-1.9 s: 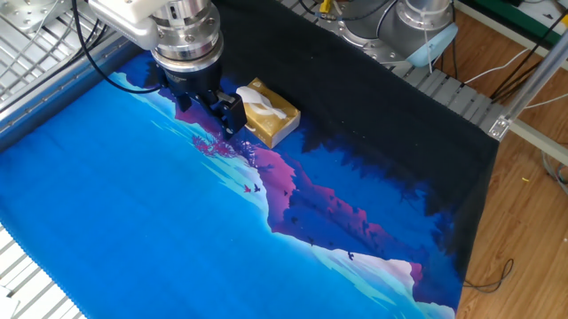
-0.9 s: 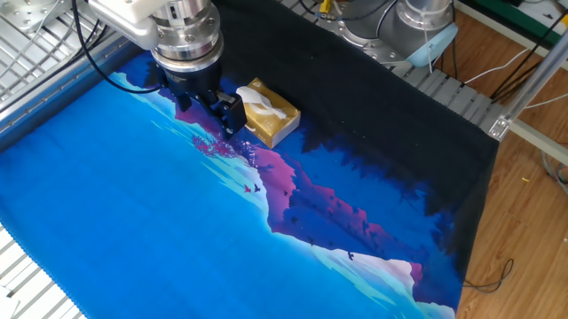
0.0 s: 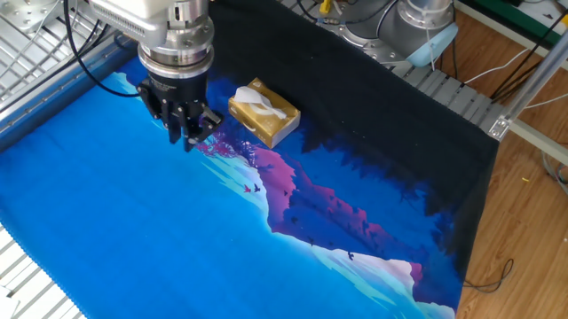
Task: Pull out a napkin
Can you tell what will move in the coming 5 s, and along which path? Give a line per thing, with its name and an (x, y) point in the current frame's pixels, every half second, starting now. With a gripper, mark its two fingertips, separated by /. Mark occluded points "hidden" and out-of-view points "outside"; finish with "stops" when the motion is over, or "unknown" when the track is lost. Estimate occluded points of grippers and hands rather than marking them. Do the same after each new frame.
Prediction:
gripper: (183, 142)/(182, 141) (178, 147)/(177, 147) (184, 147)/(183, 146) (187, 147)/(187, 147) (186, 153)/(185, 153) (187, 157)/(186, 157) (191, 156)/(191, 156) (197, 145)/(196, 145) (194, 149)/(193, 149) (190, 150)/(189, 150) (188, 149)/(188, 149)

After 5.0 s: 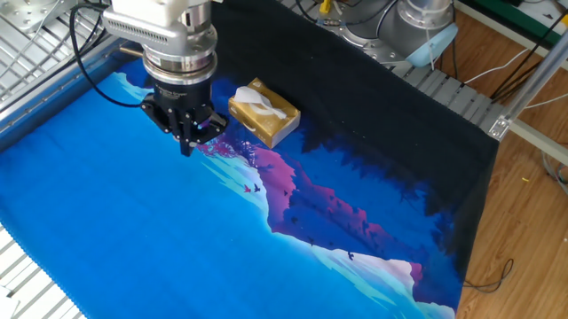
gripper: (188, 149)/(188, 149) (203, 135)/(203, 135) (227, 120)/(226, 120) (244, 117)/(243, 116) (250, 111)/(250, 111) (272, 104)/(254, 101) (276, 91)/(253, 94) (278, 93)/(257, 101) (276, 100)/(257, 110) (279, 100)/(261, 111) (277, 93)/(262, 103)

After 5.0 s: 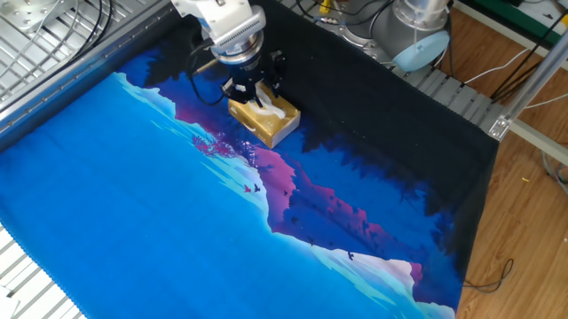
white paper napkin: (261, 103) (265, 103) (264, 103) (262, 108) (260, 108) (261, 104) (262, 98) (264, 92) (266, 90) stops
gripper: (276, 93)/(262, 102) (270, 95)/(268, 96) (266, 97)/(266, 97) (256, 105)/(256, 105) (253, 104)/(252, 104) (250, 98)/(250, 98) (259, 82)/(259, 82) (265, 72)/(264, 72) (268, 68)/(268, 68) (271, 66)/(270, 66) (271, 61)/(270, 62)

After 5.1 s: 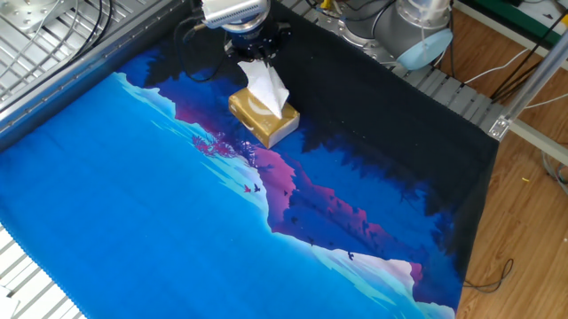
white paper napkin: (265, 86) (267, 83) (268, 81) (270, 78) (270, 76) (264, 75) (257, 75) (244, 67) (214, 59) (185, 65) (155, 80)
gripper: (271, 61)/(270, 61) (272, 55)/(271, 55) (274, 49)/(273, 49) (276, 45)/(276, 45) (276, 40)/(275, 40) (264, 46)/(264, 47) (251, 46)/(250, 46) (235, 36)/(234, 36) (210, 28)/(209, 28) (175, 39)/(175, 39) (148, 53)/(147, 53)

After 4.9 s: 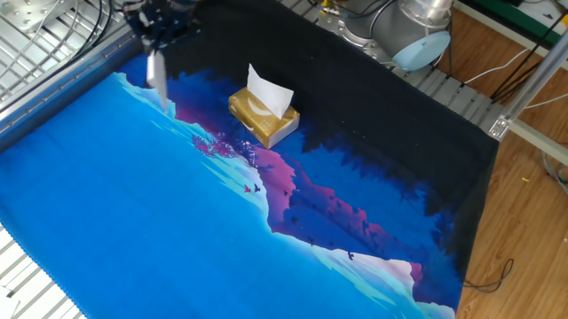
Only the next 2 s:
white paper napkin: (157, 77) (145, 94) (157, 100) (162, 115) (162, 119)
gripper: (150, 52)/(149, 52) (142, 69)/(141, 69) (158, 83)/(139, 81) (176, 86)/(143, 84) (190, 89)/(165, 89)

